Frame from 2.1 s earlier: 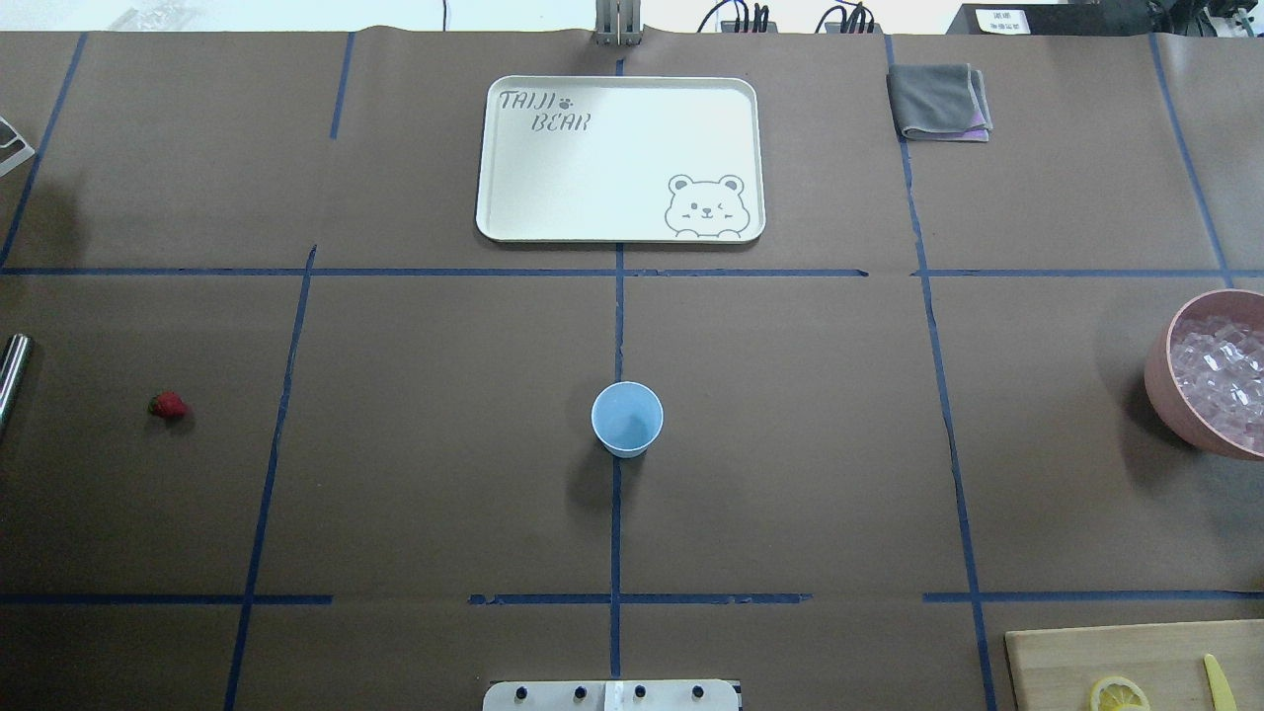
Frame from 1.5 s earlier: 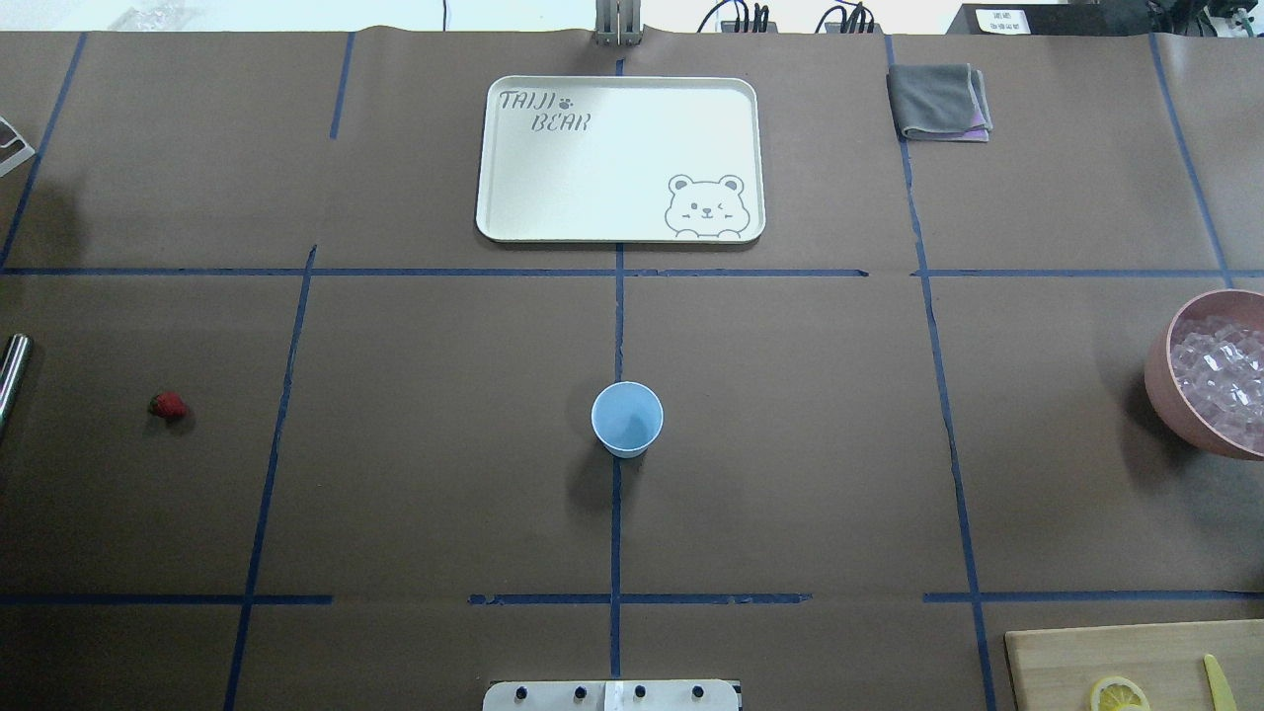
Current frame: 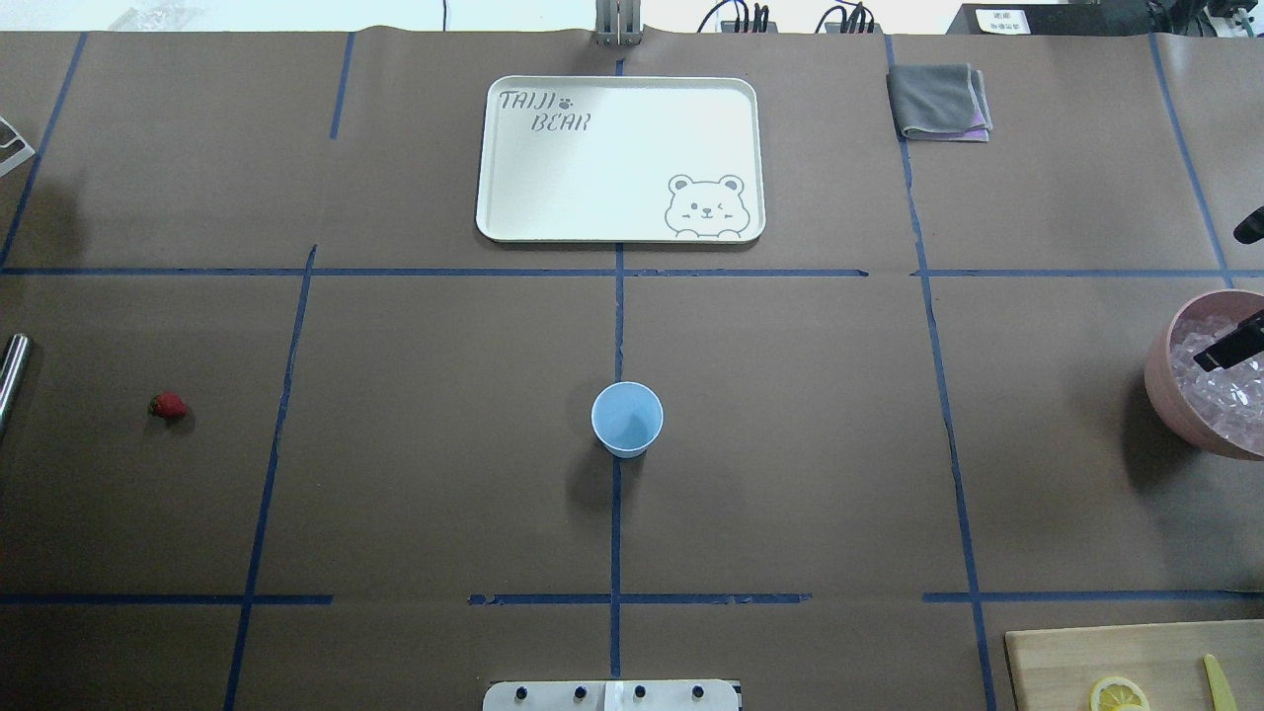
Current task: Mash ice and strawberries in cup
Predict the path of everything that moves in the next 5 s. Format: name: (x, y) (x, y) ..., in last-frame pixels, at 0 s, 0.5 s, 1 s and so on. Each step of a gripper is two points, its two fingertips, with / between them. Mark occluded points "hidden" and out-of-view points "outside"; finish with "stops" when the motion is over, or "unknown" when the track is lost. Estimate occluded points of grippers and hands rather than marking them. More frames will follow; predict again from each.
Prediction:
clear ice cube: (1211, 369) (1211, 369) (1211, 369) (1212, 364) (1216, 349) (1216, 284) (1166, 260) (1040, 273) (868, 333) (713, 395) hidden
robot's right gripper: (1186, 372)/(1236, 338) (1191, 383)/(1240, 349) (1192, 382)/(1221, 362) (1198, 376)/(1209, 368) (1212, 343)/(1225, 335) (1205, 290)/(1221, 286) (1127, 262)/(1145, 260) (966, 294)/(985, 292) (784, 363)/(804, 362) (671, 412)/(691, 412) (614, 416)/(633, 416)

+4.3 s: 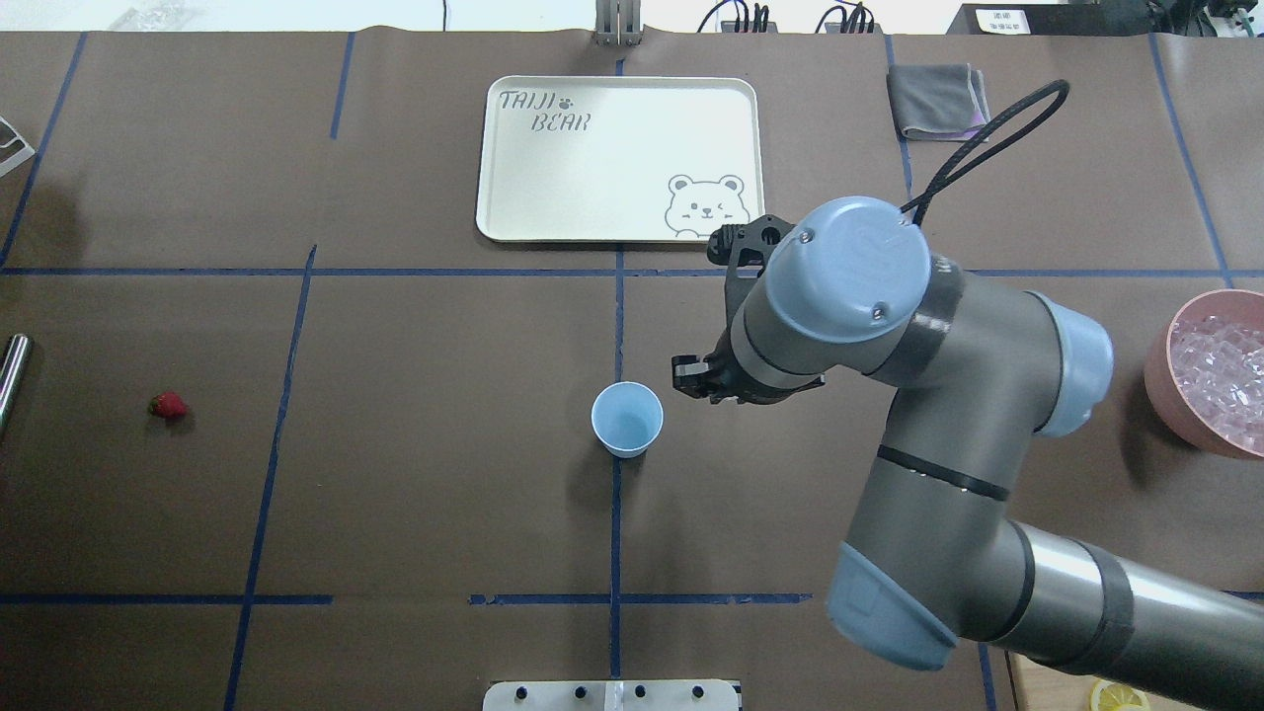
clear ice cube: (713, 395) hidden hidden (624, 427) stops
robot's right gripper: (711, 398)/(731, 398) (628, 419)/(649, 419) (606, 415)/(626, 416) (584, 424)/(646, 424) (576, 421)/(658, 420) (610, 391)/(693, 392) (767, 347)/(848, 338) (1029, 297)/(1103, 276) (1186, 345)/(1250, 317) (1206, 371)/outside (1219, 377)/outside

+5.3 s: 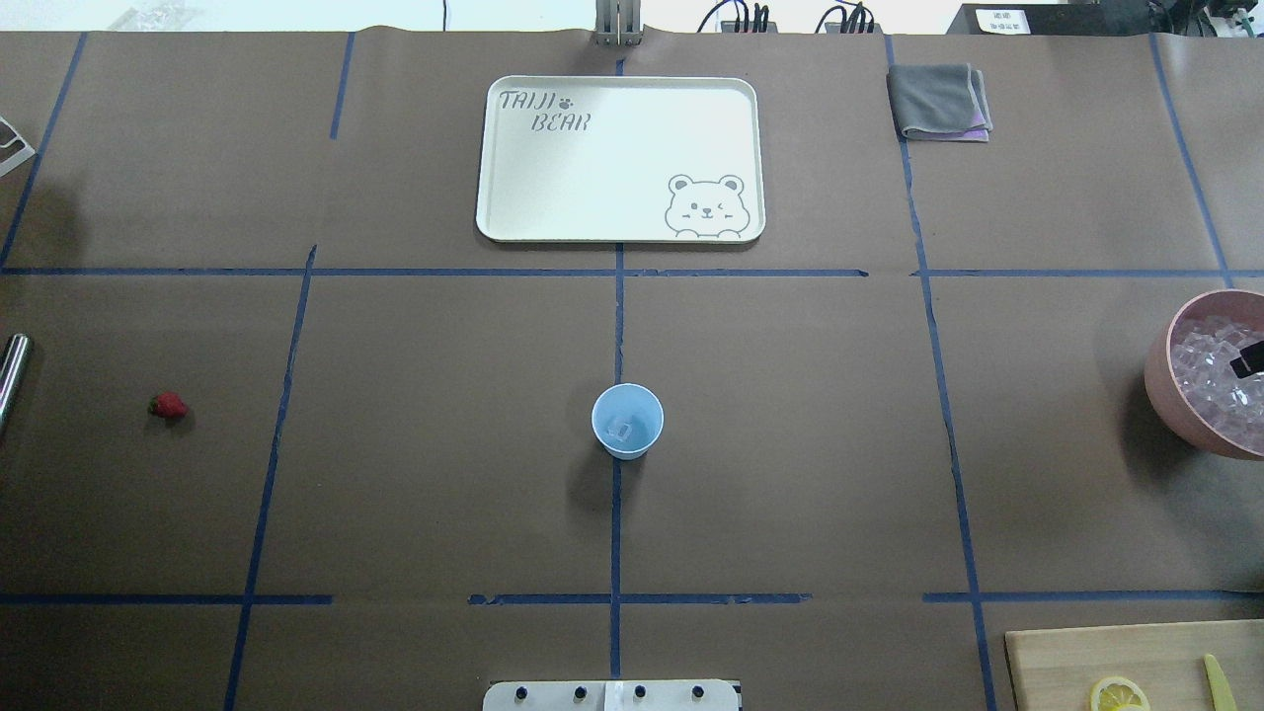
clear ice cube: (1246, 367) (1246, 367) (1244, 365) (1211, 323) (1178, 281) (1107, 259) (927, 293) (731, 346) (642, 385) hidden (634, 433)
robot's right gripper: (1220, 379)/outside (1222, 382)/outside (1230, 376)/(1253, 369) (1236, 339)/(1256, 333) (1214, 279)/(1237, 275) (1089, 259)/(1114, 258) (878, 303)/(904, 304) (705, 347)/(733, 350) (632, 392)/(658, 395) (611, 415)/(637, 418) (591, 418)/(661, 426)

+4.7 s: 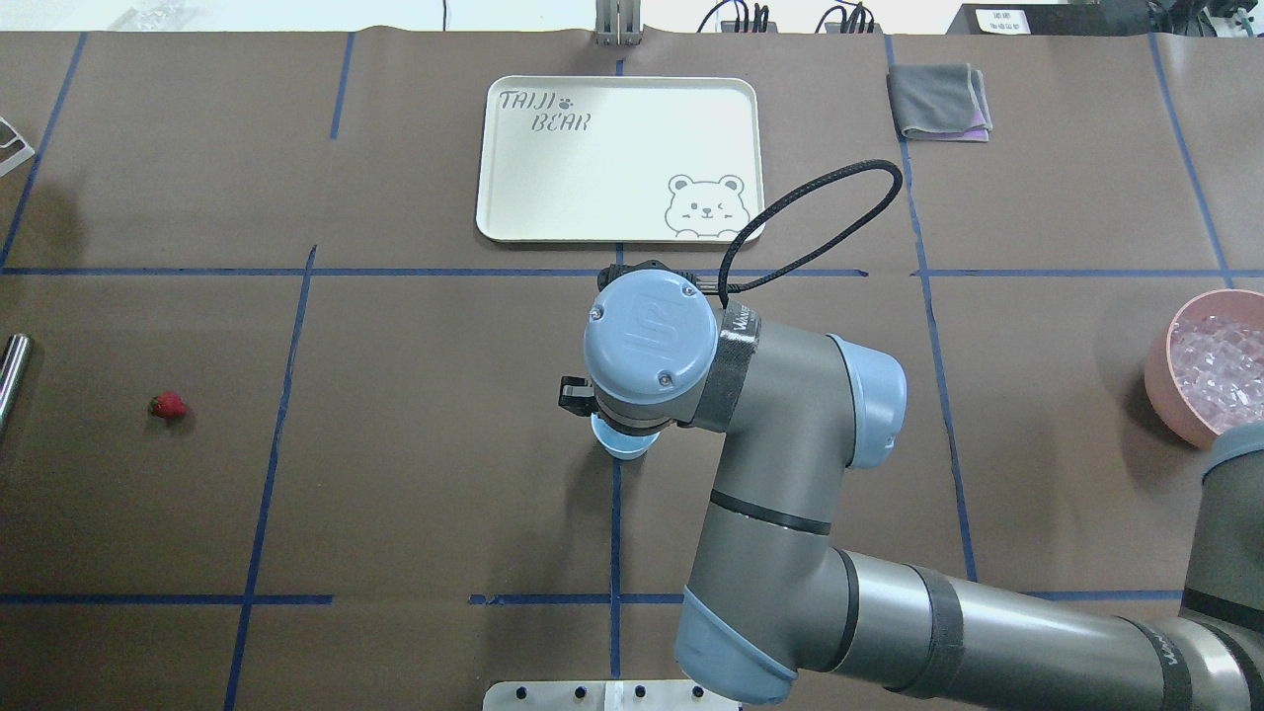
robot's right gripper: (608, 419)/(642, 423) (584, 417)/(667, 426) (631, 367)/(714, 373) (817, 320)/(899, 313) (1062, 298)/(1137, 276) (1190, 328)/(1257, 300) (1227, 370)/outside (1239, 390)/outside (1222, 397)/outside (1210, 404)/outside (1223, 409)/(1245, 402)

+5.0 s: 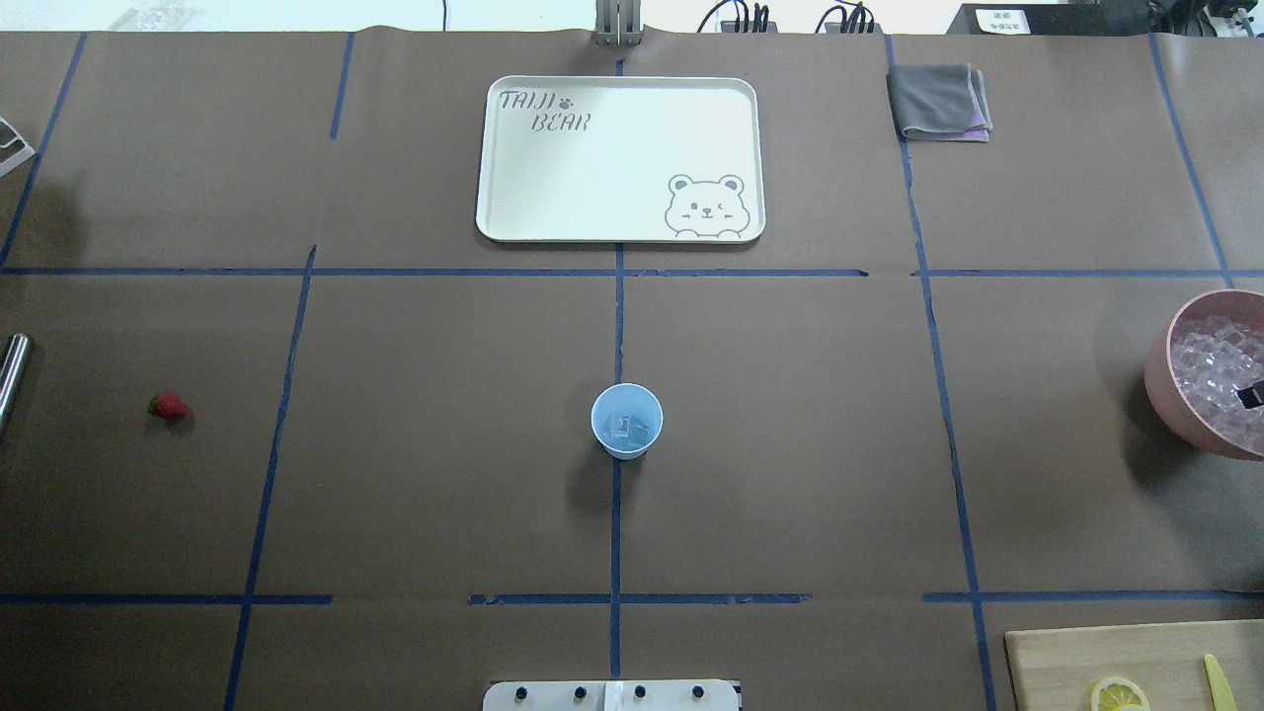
clear ice cube: (1242, 401) (1233, 345) (1225, 289) (1086, 269) (875, 317) (717, 367) (628, 407) hidden hidden (624, 421) (624, 421)
robot's right gripper: (1223, 409)/(1245, 402) (1227, 387)/(1242, 382) (1218, 298)/(1236, 295) (1071, 267)/(1090, 265) (855, 318)/(875, 318) (688, 364)/(708, 366) (597, 402)/(617, 405) (604, 413)/(625, 415) (585, 412)/(647, 420) (580, 407)/(663, 417) (643, 328)/(728, 338)

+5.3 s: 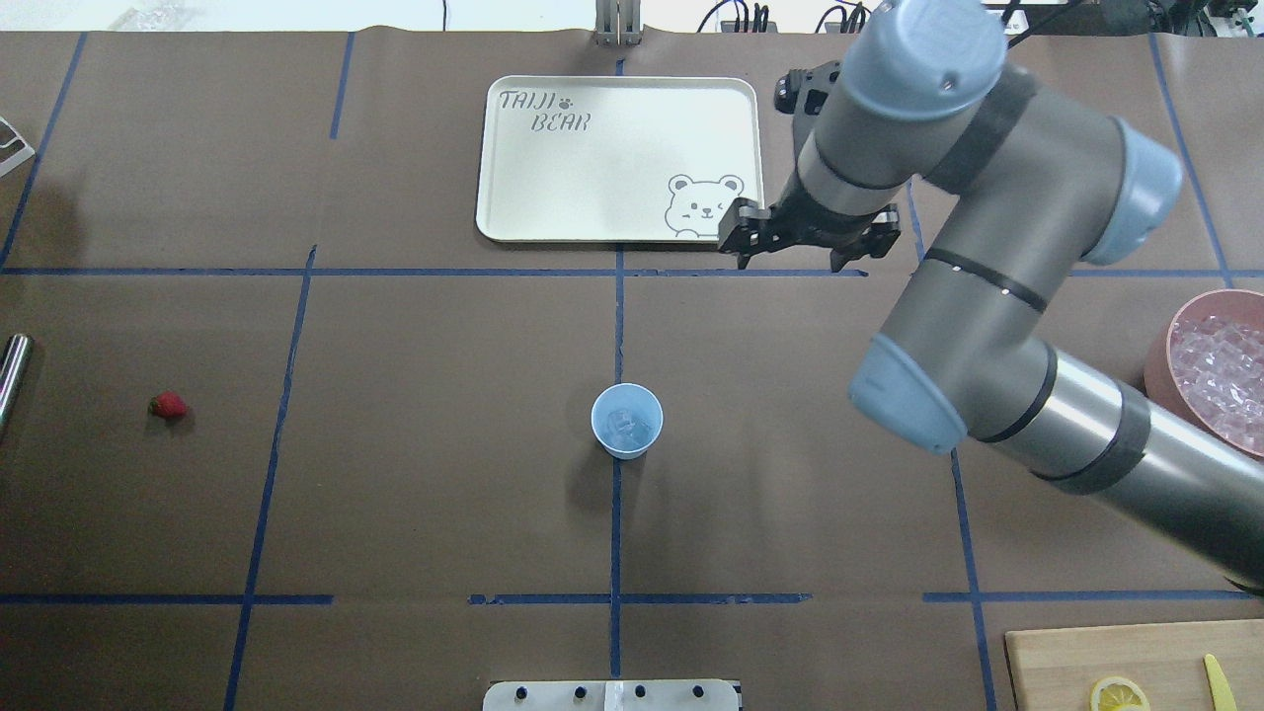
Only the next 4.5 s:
robot's left gripper: outside outside outside outside outside outside/(34, 328) (60, 361)/(132, 369) (121, 394)/(190, 402) (133, 402)/(197, 409) (155, 407)/(181, 410)
robot's right gripper: (744, 264)/(828, 267) (967, 209)/(1044, 195) (1225, 245)/outside outside outside stops

